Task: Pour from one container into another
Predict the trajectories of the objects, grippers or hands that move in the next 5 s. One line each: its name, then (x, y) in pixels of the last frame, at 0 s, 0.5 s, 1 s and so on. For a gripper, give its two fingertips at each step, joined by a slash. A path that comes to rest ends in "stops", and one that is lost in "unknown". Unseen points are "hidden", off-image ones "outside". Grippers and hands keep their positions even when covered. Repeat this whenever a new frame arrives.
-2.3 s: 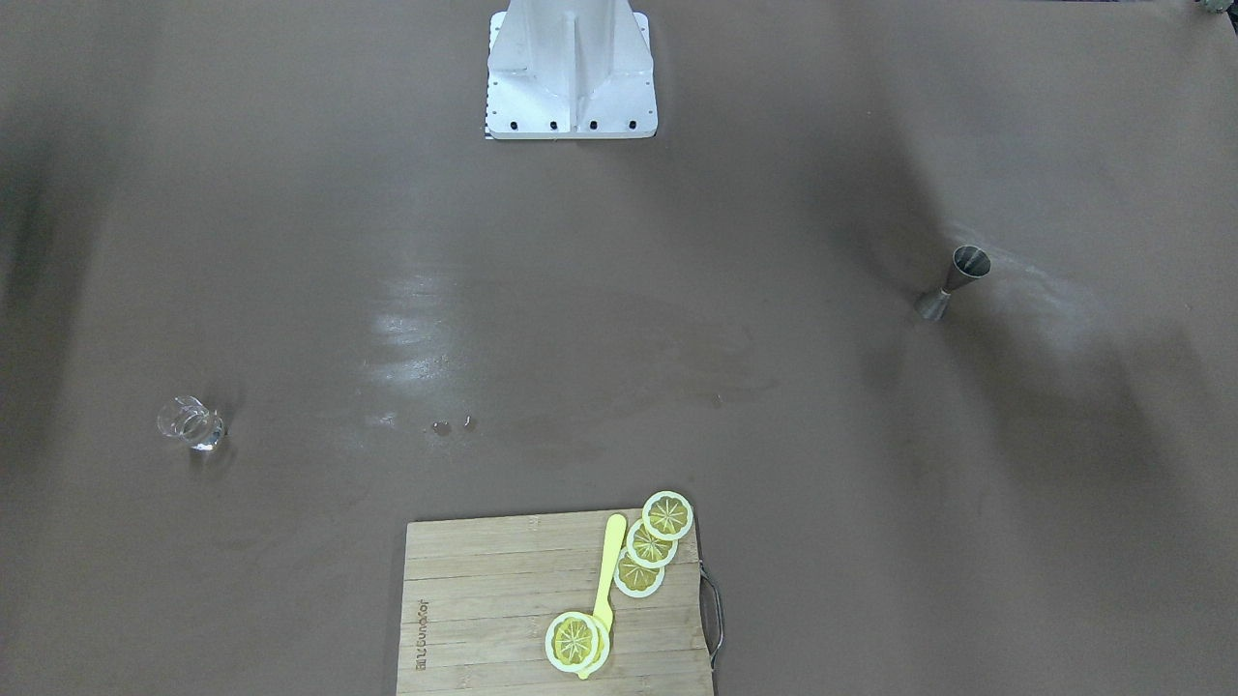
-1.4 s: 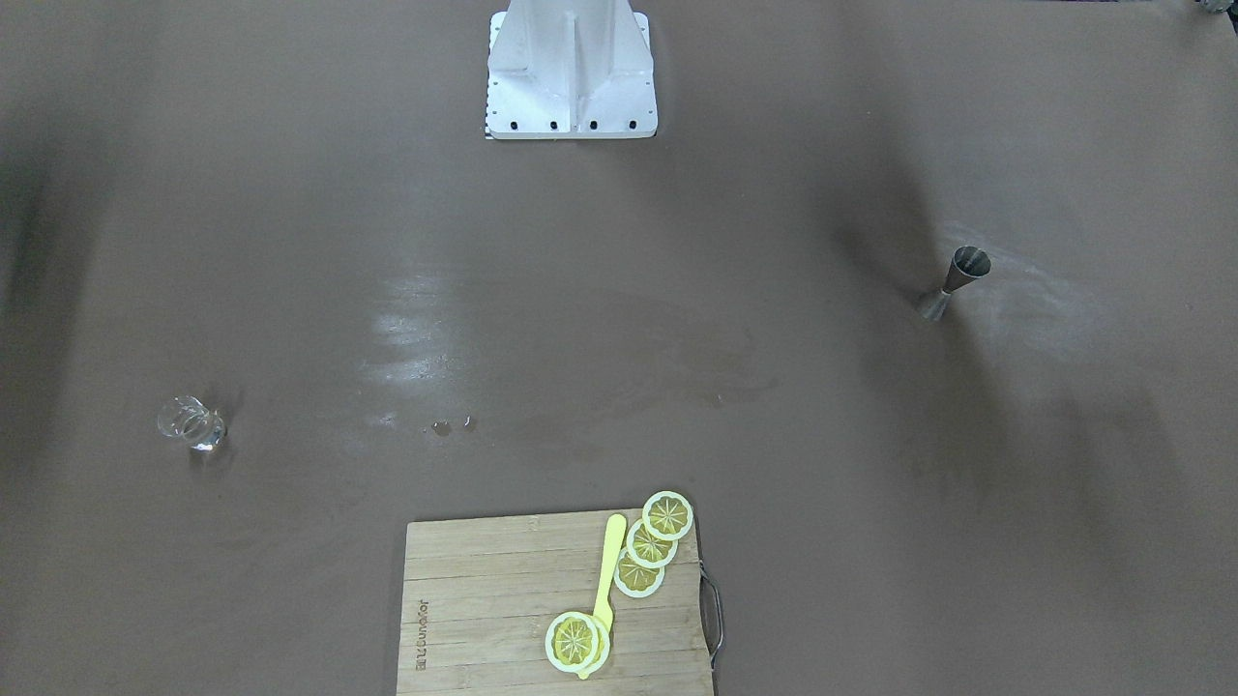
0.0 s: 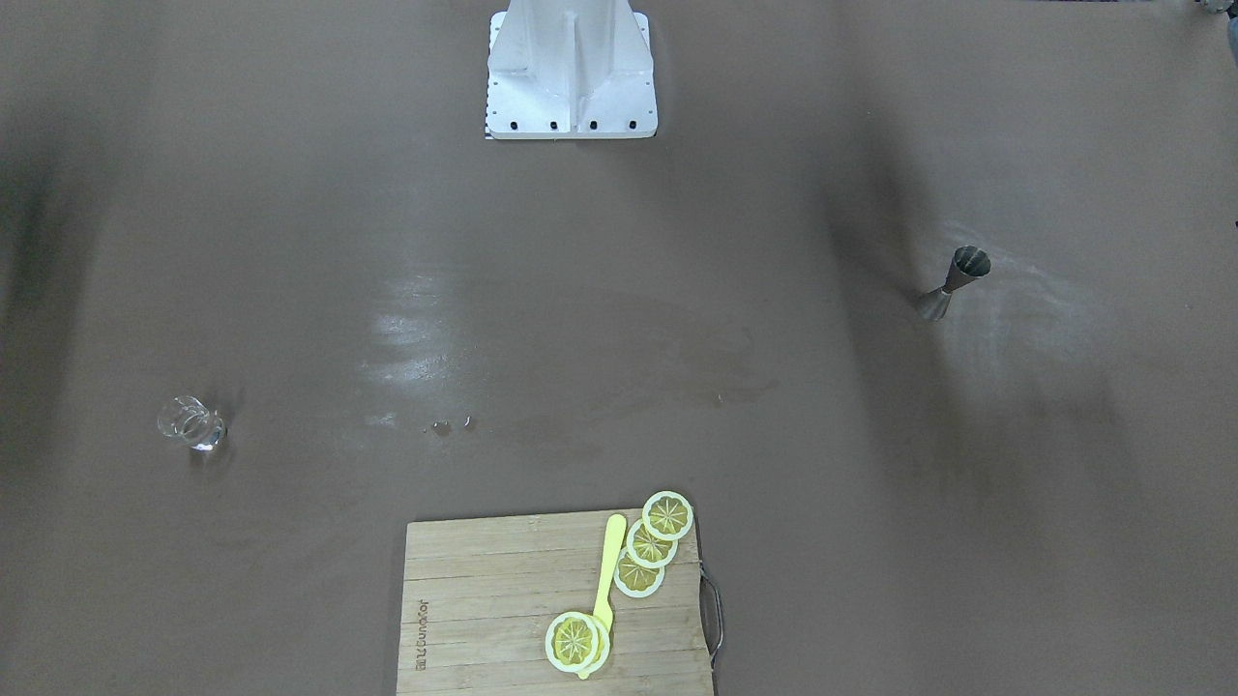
robot's left gripper: outside outside/(1230, 234) outside/(1225, 220) outside/(1223, 213) outside/(1223, 212) outside/(1222, 212) outside/(1201, 210) outside/(1182, 225) (1210, 264)/(1137, 240) (1165, 265)/(1093, 236) (1116, 250)/(1038, 220)
robot's right gripper: outside outside outside outside outside outside outside (52, 349)/outside (75, 319)/(6, 390) (74, 297)/(16, 368) (52, 318)/(1, 384)

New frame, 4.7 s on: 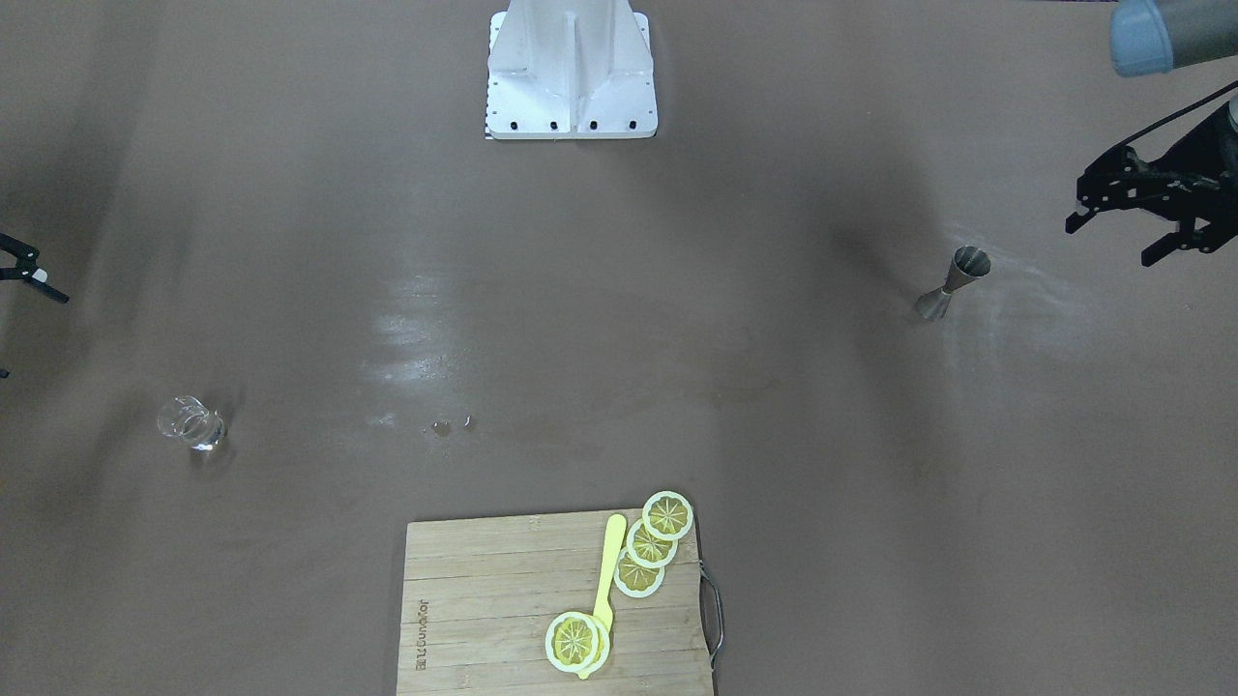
robot's left gripper: (1143, 261)/(1072, 230) (1100, 236)/(1019, 207) (1018, 203)/(952, 166) (981, 198)/(927, 156) (980, 184)/(922, 143) (961, 174)/(900, 139) (935, 162)/(875, 130) (929, 152)/(867, 128) (934, 139)/(871, 123) (932, 162)/(870, 148) (938, 192)/(876, 183)
robot's right gripper: (63, 302)/(7, 370) (58, 340)/(10, 406) (109, 380)/(68, 449) (151, 382)/(118, 450) (167, 382)/(138, 450) (182, 394)/(154, 462) (194, 394)/(170, 460) (199, 396)/(177, 455) (207, 397)/(187, 452) (206, 404)/(191, 444) (184, 415)/(169, 451)

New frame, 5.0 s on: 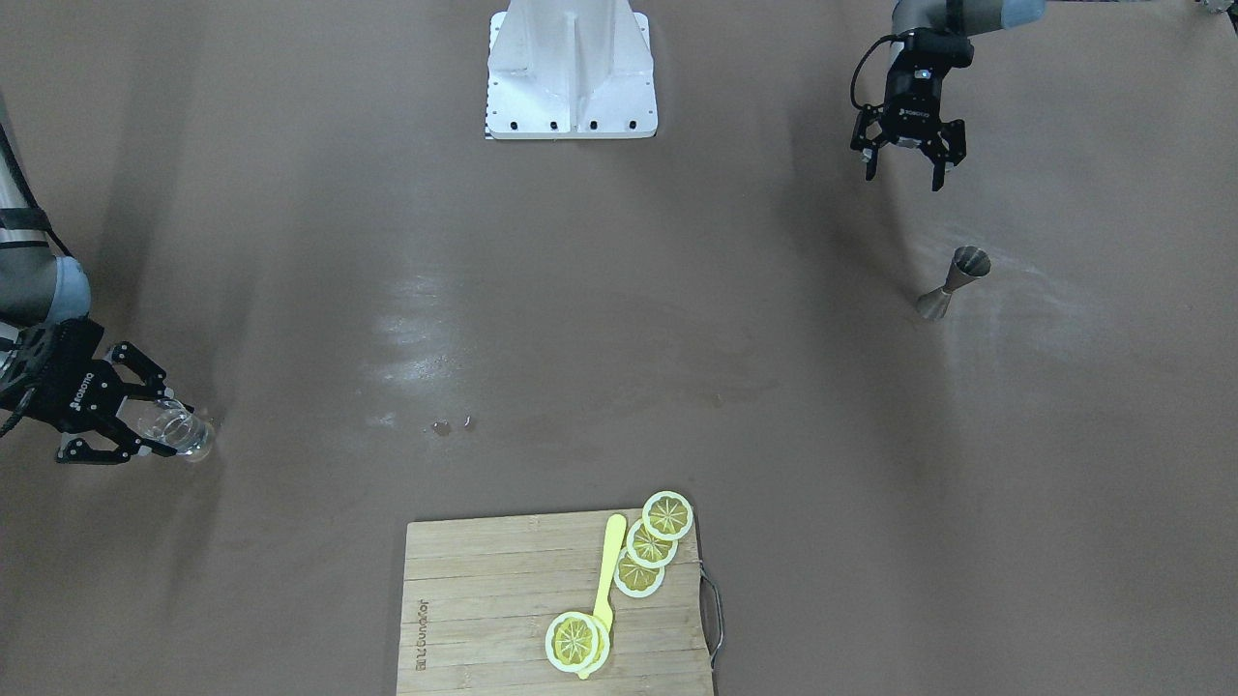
small clear glass cup: (180, 431) (154, 440) (129, 450) (126, 454) (142, 452) (144, 449) (145, 443) (147, 428) (193, 388) (248, 344) (291, 321)
steel jigger: (956, 282) (956, 282) (956, 282) (956, 282) (953, 281) (935, 270) (891, 258) (746, 242) (675, 277) (619, 321) (597, 336)
robot's left gripper: (936, 190)/(874, 181) (957, 219)/(894, 218) (962, 246)/(903, 253) (980, 279)/(923, 293) (989, 295)/(943, 311) (962, 310)/(949, 314) (913, 287)/(899, 291) (764, 284)/(747, 287) (656, 311)/(639, 315) (610, 341)/(593, 345) (612, 403)/(594, 403)
robot's right gripper: (186, 414)/(171, 450) (157, 427)/(138, 464) (139, 439)/(116, 478) (146, 443)/(120, 485) (164, 437)/(139, 481) (168, 431)/(142, 475) (166, 430)/(141, 474) (165, 417)/(140, 463) (202, 364)/(178, 411) (253, 322)/(232, 371) (309, 290)/(293, 336)

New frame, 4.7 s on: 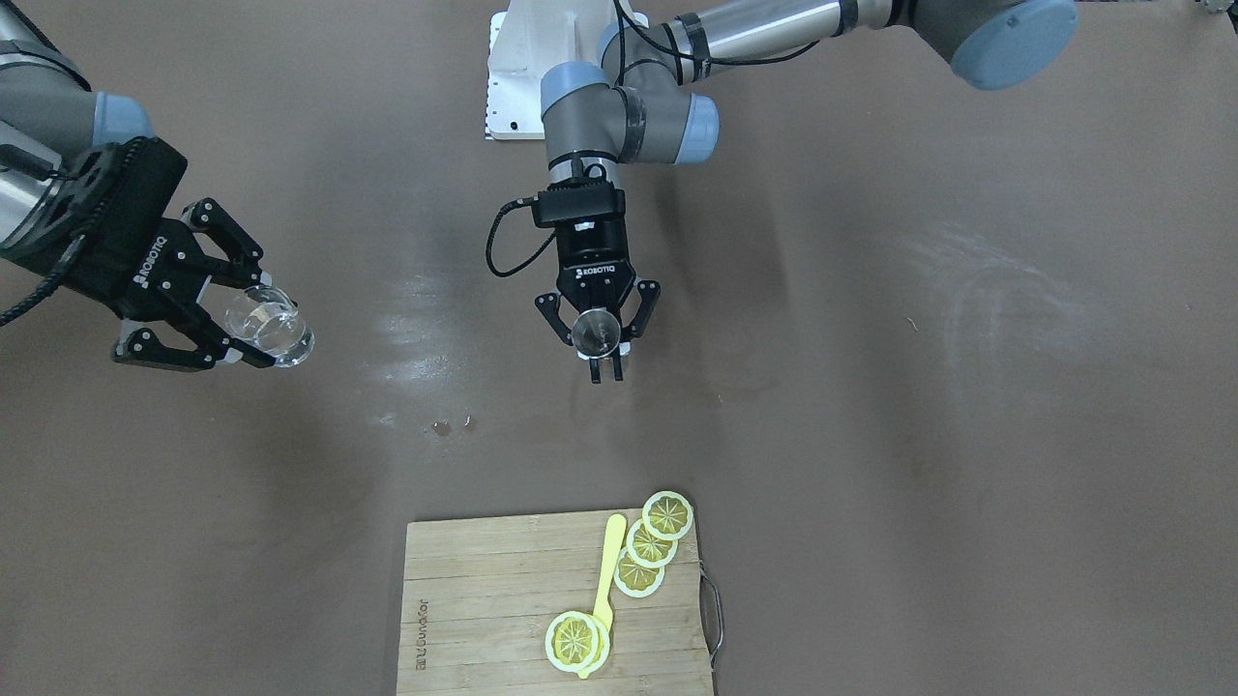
small clear glass cup: (269, 327) (305, 317) (342, 308) (378, 298) (420, 297) (462, 296) (477, 286) (465, 267) (452, 247) (450, 244) (459, 253)
steel jigger: (598, 338) (596, 334) (594, 329) (592, 325) (572, 298) (551, 270) (539, 261) (537, 273) (535, 285) stops
robot's left gripper: (618, 379)/(600, 381) (610, 403)/(592, 403) (605, 396)/(587, 396) (606, 377)/(588, 376) (597, 349)/(580, 347) (550, 296)/(534, 294) (537, 306)/(521, 302) (543, 332)/(526, 329) stops
robot's right gripper: (287, 313)/(267, 361) (312, 281)/(299, 327) (339, 272)/(329, 319) (381, 289)/(375, 336) (434, 305)/(431, 351) (471, 293)/(472, 338) (474, 286)/(475, 331) (448, 259)/(449, 303) (442, 237)/(443, 281) stops

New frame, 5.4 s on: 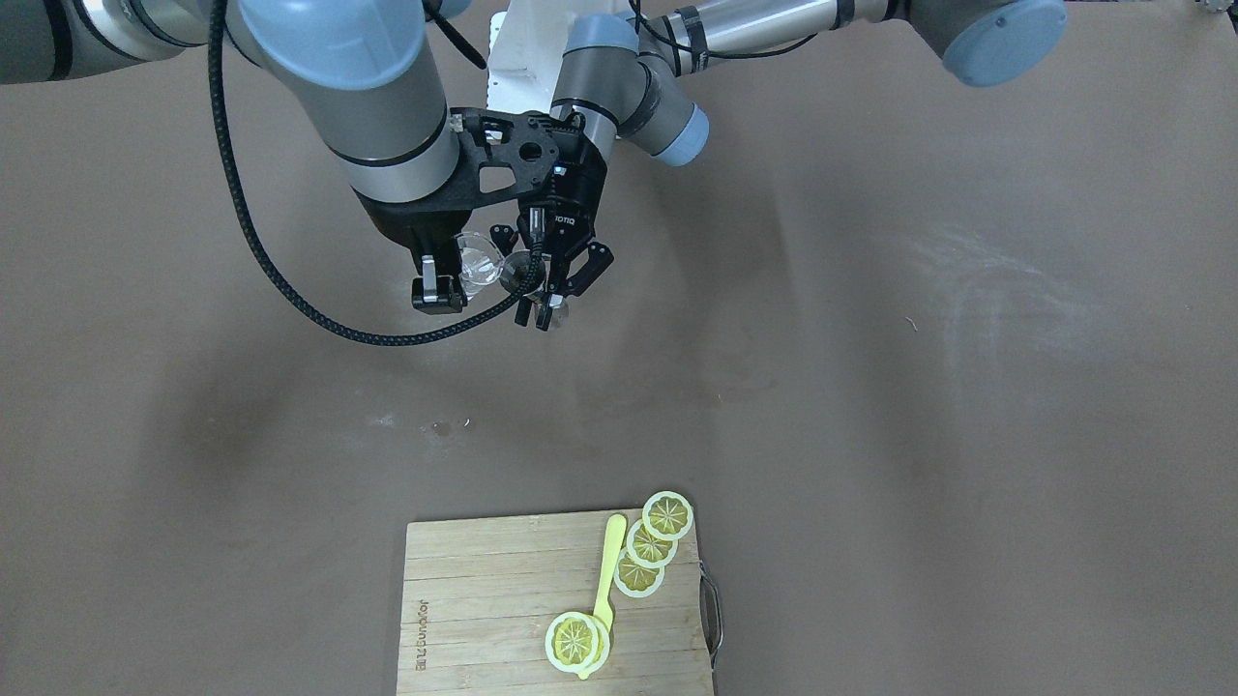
small clear glass cup: (468, 263) (462, 265) (456, 267) (453, 267) (458, 265) (463, 262) (467, 262) (467, 263) (468, 265) (427, 268) (370, 272)
steel jigger: (534, 288) (527, 279) (521, 271) (524, 276) (525, 276) (526, 276) (526, 277) (527, 279) (528, 280) (544, 286) (566, 294)
robot's right gripper: (457, 254)/(457, 300) (451, 262)/(453, 307) (445, 253)/(449, 299) (440, 246)/(446, 293) (449, 242)/(456, 288) (450, 231)/(456, 278) (458, 234)/(465, 281) (461, 236)/(469, 282) (457, 238)/(467, 285) (433, 243)/(442, 291) (365, 256)/(371, 306)

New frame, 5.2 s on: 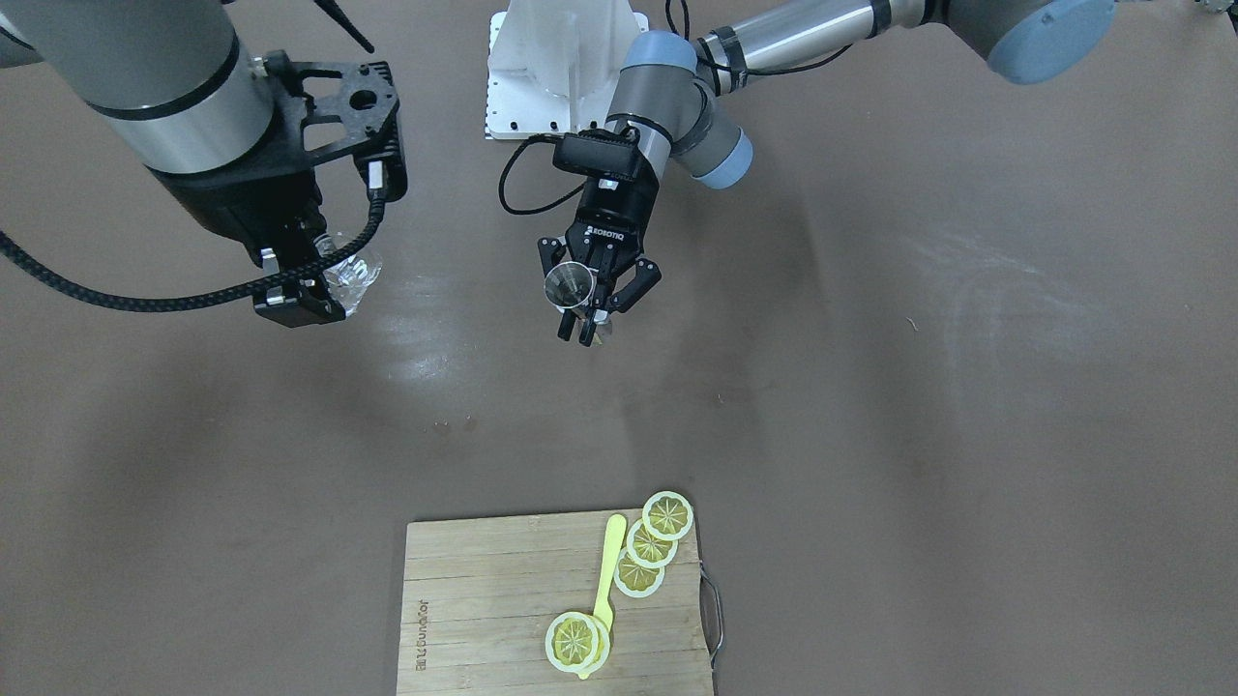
small clear glass cup: (342, 275) (281, 303) (222, 328) (187, 319) (159, 312) (178, 316) (203, 320) (247, 326) (272, 327) (278, 324) (282, 321)
steel jigger: (576, 298) (655, 267) (735, 239) (854, 255) (960, 271) (994, 286) (1020, 298) (1016, 302) (1007, 304) (994, 302) (981, 300)
robot's left gripper: (581, 347)/(564, 342) (634, 321)/(616, 316) (744, 295)/(726, 291) (880, 286)/(862, 282) (964, 319)/(946, 317) (1010, 332)/(993, 333) (1034, 334)/(1019, 337) (1032, 337)/(1017, 340) (1018, 336)/(1004, 340) (1006, 334)/(992, 337) (999, 326)/(976, 331)
robot's right gripper: (331, 264)/(335, 314) (270, 298)/(270, 347) (232, 316)/(227, 363) (203, 308)/(196, 351) (168, 300)/(161, 338) (171, 311)/(160, 348) (226, 307)/(215, 343) (276, 317)/(267, 351) (283, 317)/(275, 349) (288, 315)/(280, 347) (291, 313)/(284, 345)

